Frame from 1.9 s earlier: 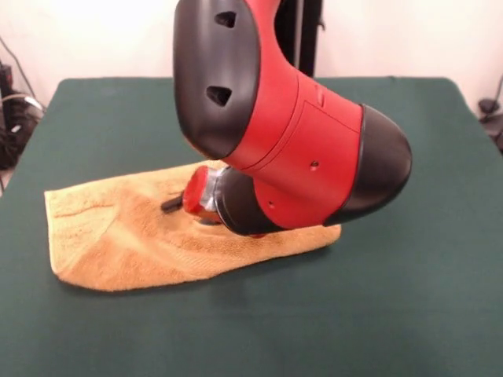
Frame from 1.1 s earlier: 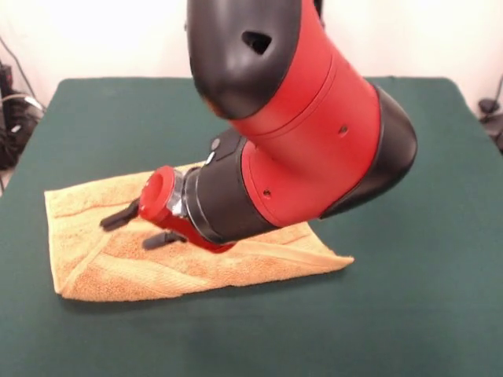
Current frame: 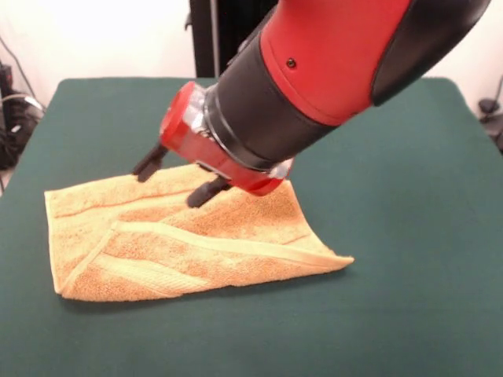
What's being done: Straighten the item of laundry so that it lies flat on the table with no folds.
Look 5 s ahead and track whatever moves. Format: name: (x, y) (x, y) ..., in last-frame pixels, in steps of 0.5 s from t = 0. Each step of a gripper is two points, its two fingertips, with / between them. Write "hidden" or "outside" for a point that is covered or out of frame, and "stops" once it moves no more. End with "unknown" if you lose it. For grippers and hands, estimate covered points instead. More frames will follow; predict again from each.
gripper: (178, 204)/(141, 184) (237, 213)/(201, 198) (249, 216)/(214, 203) (257, 226)/(223, 215) (264, 237)/(232, 228) (266, 242)/(236, 234) (265, 236)/(236, 228) (249, 231)/(220, 223) (201, 226)/(173, 215) (217, 243)/(187, 233) (256, 241)/(226, 231)

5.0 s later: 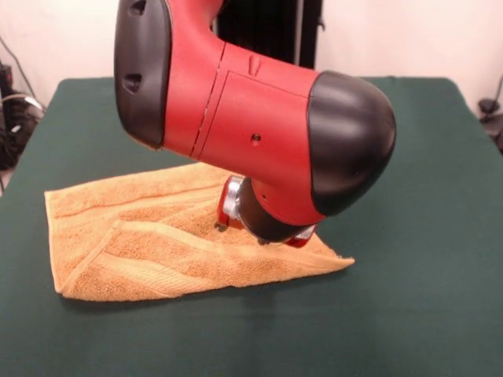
orange towel: (184, 231) (184, 231) (184, 231) (184, 232) (184, 233) (184, 234) (183, 235) (179, 240) (169, 254) (158, 265) (150, 271)
gripper: (256, 241)/(226, 231) (260, 238)/(229, 228) (250, 251)/(220, 242) (251, 254)/(221, 245) (249, 256)/(220, 247) (248, 258)/(219, 249) (247, 259)/(219, 250) (239, 270)/(211, 261) (216, 308)/(188, 299) (201, 326)/(172, 318) (165, 351)/(135, 343)

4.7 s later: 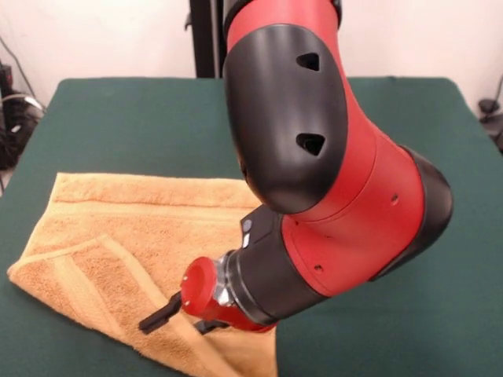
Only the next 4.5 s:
orange towel: (152, 269) (148, 272) (146, 272) (149, 262) (147, 259) (140, 257) (139, 266) (140, 280) stops
gripper: (185, 337)/(155, 329) (157, 357)/(127, 350) (145, 349)/(115, 341) (132, 312)/(102, 298) (99, 292)/(64, 275) (57, 285)/(19, 271) (34, 279)/outside (3, 274)/outside (1, 272)/outside (57, 264)/(16, 263)

